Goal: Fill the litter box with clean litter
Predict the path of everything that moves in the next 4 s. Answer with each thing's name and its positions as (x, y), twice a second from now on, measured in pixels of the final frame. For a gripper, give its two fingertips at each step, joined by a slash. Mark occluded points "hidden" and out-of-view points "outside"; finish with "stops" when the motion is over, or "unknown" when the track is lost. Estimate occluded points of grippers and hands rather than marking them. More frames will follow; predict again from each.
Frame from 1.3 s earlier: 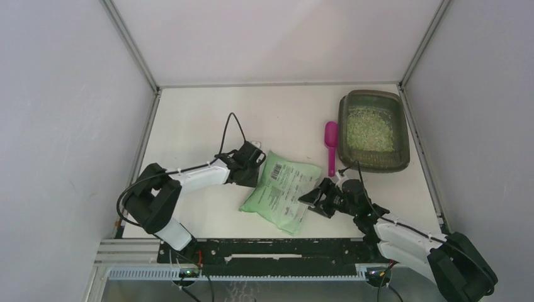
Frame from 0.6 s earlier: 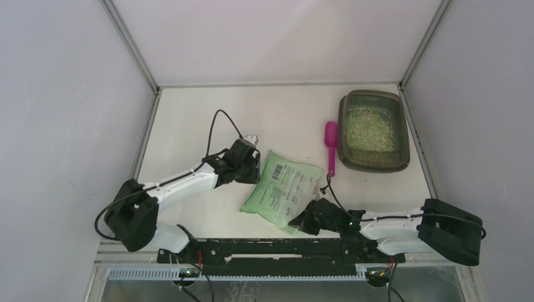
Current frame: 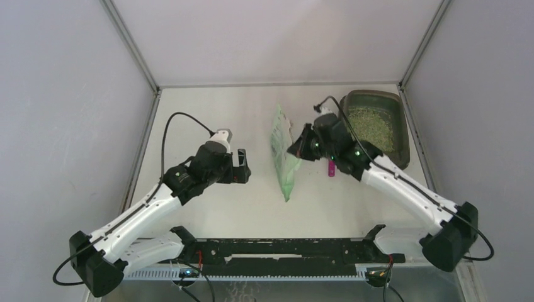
green litter bag: (285, 153) (282, 137) (291, 135) stops
robot's left gripper: (226, 170)/(249, 171) (219, 170)/(242, 170) (219, 169)/(242, 168) (187, 158)/(212, 151) (172, 167)/(196, 158) (171, 156)/(194, 148) (170, 151)/(193, 145) (164, 149)/(187, 141) (165, 157)/(187, 149)
robot's right gripper: (289, 151)/(289, 151) (277, 120)/(277, 120) (291, 141)/(299, 141) (325, 131)/(349, 130) (361, 159)/(384, 166) (364, 152)/(386, 160) (356, 145)/(378, 150) stops

